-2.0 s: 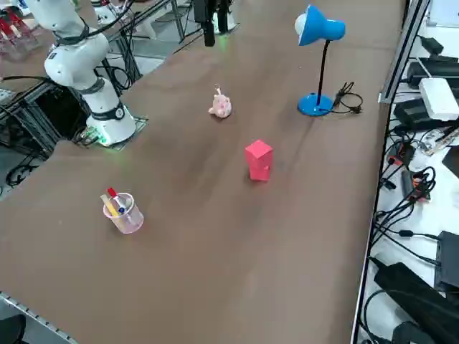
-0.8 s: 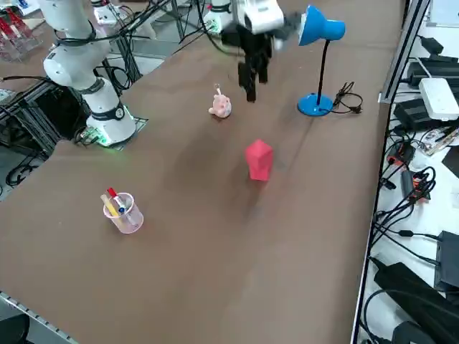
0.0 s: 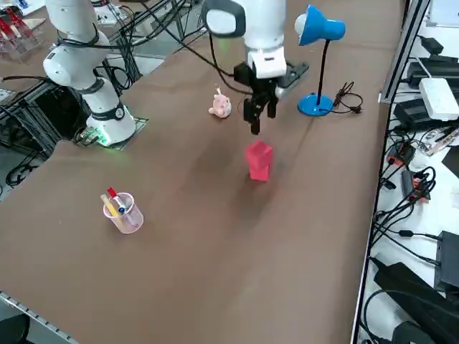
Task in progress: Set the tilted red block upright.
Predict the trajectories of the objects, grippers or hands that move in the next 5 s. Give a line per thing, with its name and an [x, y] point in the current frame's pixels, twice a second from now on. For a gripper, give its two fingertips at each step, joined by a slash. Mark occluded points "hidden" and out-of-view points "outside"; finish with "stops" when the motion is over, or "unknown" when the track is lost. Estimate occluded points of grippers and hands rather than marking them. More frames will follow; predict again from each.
gripper: [255, 133]/[272, 117] [253, 143]/[272, 129] [250, 148]/[269, 135] [249, 154]/[268, 140] [249, 155]/[268, 142] [250, 156]/[269, 143] [250, 158]/[269, 145] [249, 161]/[268, 147] [252, 161]/[266, 150] [260, 156]/[269, 144] [262, 155]/[268, 142]

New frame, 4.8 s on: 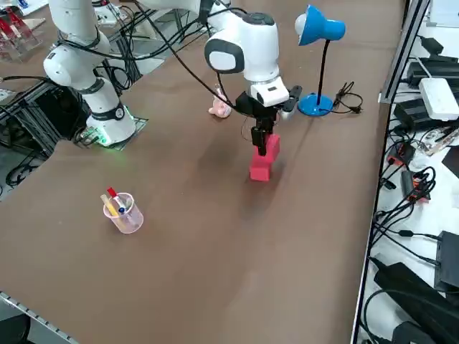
red cube block: [267, 148] [265, 149] [263, 151] [261, 152] stops
gripper: [263, 154]/[269, 141] [260, 156]/[266, 143] [258, 158]/[264, 145] [257, 159]/[262, 146] stops

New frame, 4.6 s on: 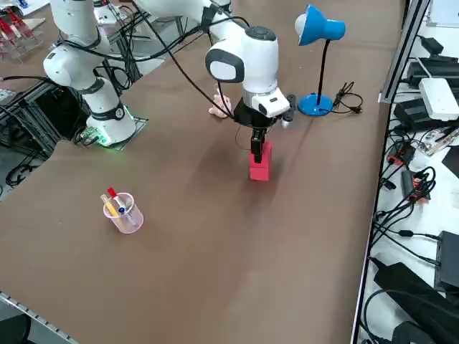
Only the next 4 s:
gripper: [258, 162]/[262, 148] [257, 163]/[261, 147] [256, 165]/[261, 147] [258, 163]/[263, 145] [263, 156]/[268, 138] [267, 132]/[272, 114] [256, 84]/[261, 68] [235, 48]/[244, 33] [212, 29]/[223, 15]

